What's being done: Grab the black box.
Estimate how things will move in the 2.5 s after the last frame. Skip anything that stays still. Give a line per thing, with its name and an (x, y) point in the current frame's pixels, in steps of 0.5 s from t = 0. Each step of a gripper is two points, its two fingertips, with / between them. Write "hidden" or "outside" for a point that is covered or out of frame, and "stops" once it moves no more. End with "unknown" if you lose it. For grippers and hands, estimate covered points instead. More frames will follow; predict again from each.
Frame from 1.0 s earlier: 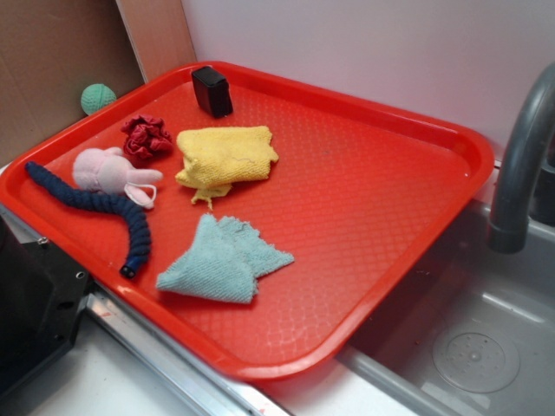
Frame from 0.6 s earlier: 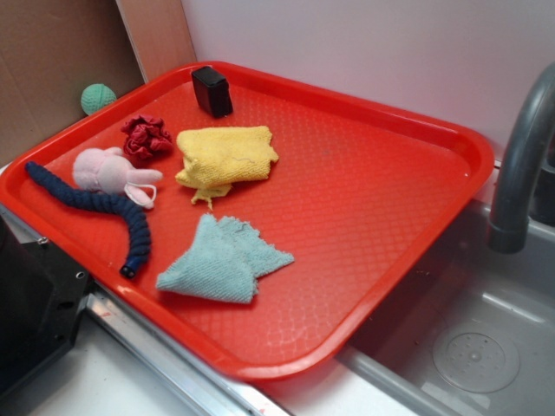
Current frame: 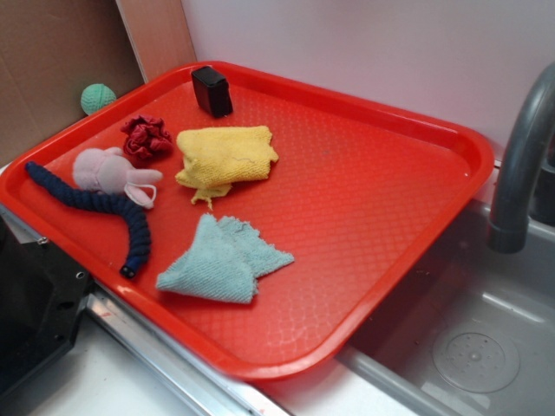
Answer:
robot's right gripper: outside outside (146, 36)/(206, 27) (173, 76)/(226, 61) (173, 95)/(226, 81) (195, 105)/(235, 95)

